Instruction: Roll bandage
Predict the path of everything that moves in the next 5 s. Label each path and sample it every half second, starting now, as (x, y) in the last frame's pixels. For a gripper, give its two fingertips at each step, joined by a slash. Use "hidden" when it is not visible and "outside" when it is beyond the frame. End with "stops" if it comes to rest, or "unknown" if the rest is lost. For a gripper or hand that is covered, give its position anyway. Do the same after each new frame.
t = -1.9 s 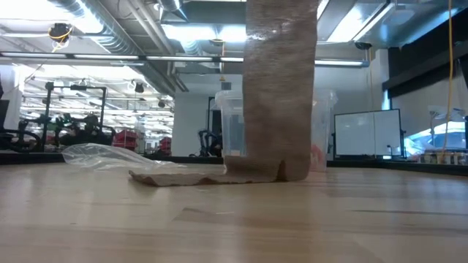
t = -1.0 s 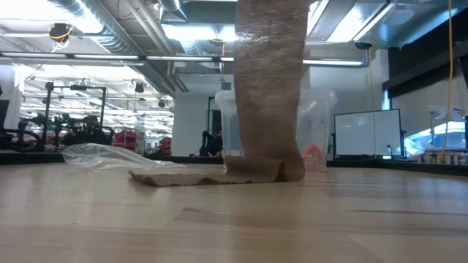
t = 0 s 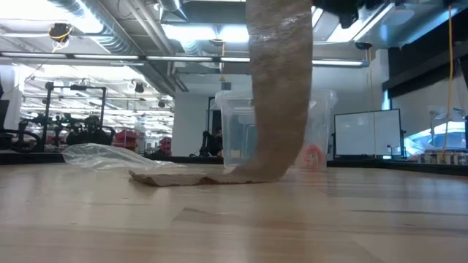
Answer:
brown elastic bandage: (273, 88) (272, 88) (271, 88) (287, 81) (297, 83) (301, 91) (254, 95) (262, 89) stops
robot's right gripper: outside/(308, 4) (286, 18)/(284, 27) (280, 37)/(279, 42) (297, 36)/(297, 36) (314, 44)/(314, 44) (312, 0)/(312, 1) outside/(311, 2) (334, 19)/(323, 36) (317, 28)/(311, 48) (293, 42)/(289, 64) (274, 37)/(272, 49)

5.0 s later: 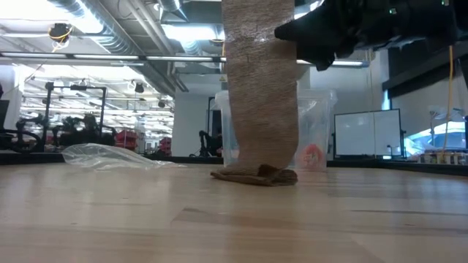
brown elastic bandage: (261, 91) (266, 88) (288, 93) (328, 91) (373, 81) (436, 51) (373, 32) (373, 45) (390, 56) (401, 64) hidden
robot's right gripper: (274, 37)/(272, 49) (272, 37)/(270, 40) outside outside outside outside outside outside outside outside outside

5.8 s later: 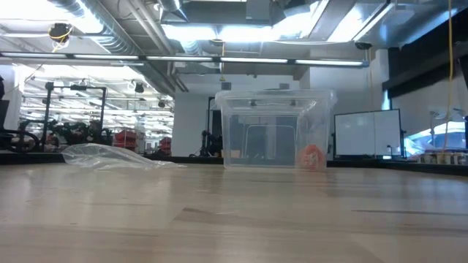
brown elastic bandage: hidden hidden (281, 15) hidden hidden (284, 9) (304, 9) (309, 17) (305, 27) (299, 32) (291, 39)
robot's left gripper: outside outside (256, 8)/(256, 8) outside outside outside outside outside outside outside (249, 13)/(249, 12)
robot's right gripper: outside outside outside outside (273, 5)/(274, 5) (265, 20)/(273, 34) (273, 29)/(282, 46) (294, 44)/(291, 60) (298, 30)/(291, 48) (288, 25)/(281, 40) (294, 25)/(287, 39)

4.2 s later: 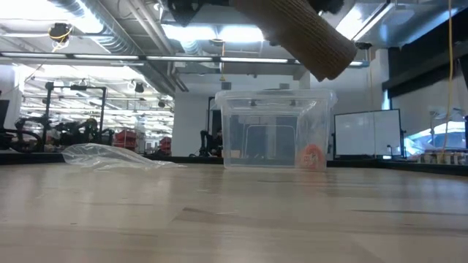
brown elastic bandage: (301, 31) (297, 32) (284, 51) (266, 79) (252, 91) (252, 95) (262, 94) (266, 92) (268, 92) (269, 92) (299, 88)
robot's left gripper: outside (251, 5)/(251, 4) (248, 12)/(248, 11) (244, 5)/(244, 4) outside outside outside outside outside outside outside
robot's right gripper: (294, 23)/(288, 42) (290, 30)/(285, 45) (298, 21)/(290, 37) outside outside/(331, 24) outside/(325, 8) (307, 11)/(296, 34) (301, 24)/(292, 41) (284, 48)/(279, 59) (288, 39)/(288, 39) outside

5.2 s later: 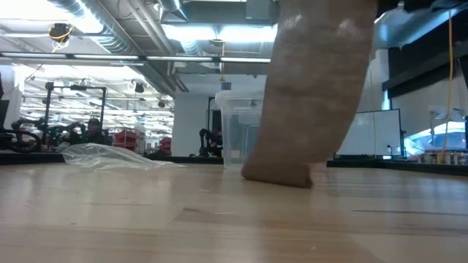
brown elastic bandage: (312, 86) (357, 94) (350, 71) (308, 30) (302, 10) (325, 5) (310, 9) (280, 19) (298, 23) (306, 34) (302, 45)
robot's left gripper: outside outside outside (263, 6)/(263, 6) (270, 5)/(270, 5) outside outside outside outside outside outside
robot's right gripper: outside outside outside outside outside outside (260, 20)/(260, 20) (258, 60)/(260, 65) (263, 65)/(266, 74) (286, 76)/(285, 85) (267, 70)/(268, 80)

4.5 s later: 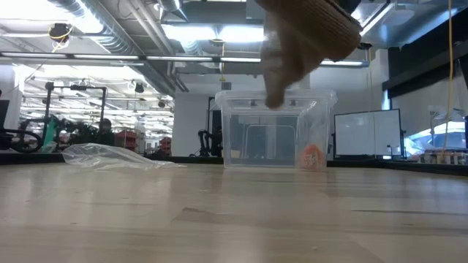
brown elastic bandage: (306, 34) (302, 45) (298, 56) (298, 58) (299, 60) (294, 79) (277, 110) (263, 125) (266, 122) (270, 110) (283, 94)
robot's left gripper: outside outside (273, 31)/(273, 31) (273, 34)/(273, 34) (276, 31)/(276, 30) (275, 64)/(276, 64) (263, 78)/(263, 78) (265, 76)/(265, 76) (267, 67)/(267, 67) (266, 68)/(266, 68) (276, 44)/(276, 44)
robot's right gripper: (286, 76)/(285, 85) (267, 70)/(268, 80) (272, 60)/(273, 75) (275, 62)/(275, 77) (279, 63)/(280, 80) (282, 69)/(279, 83) (296, 73)/(294, 93) (331, 63)/(305, 85) (304, 67)/(283, 80) (288, 73)/(286, 73) (285, 63)/(285, 63)

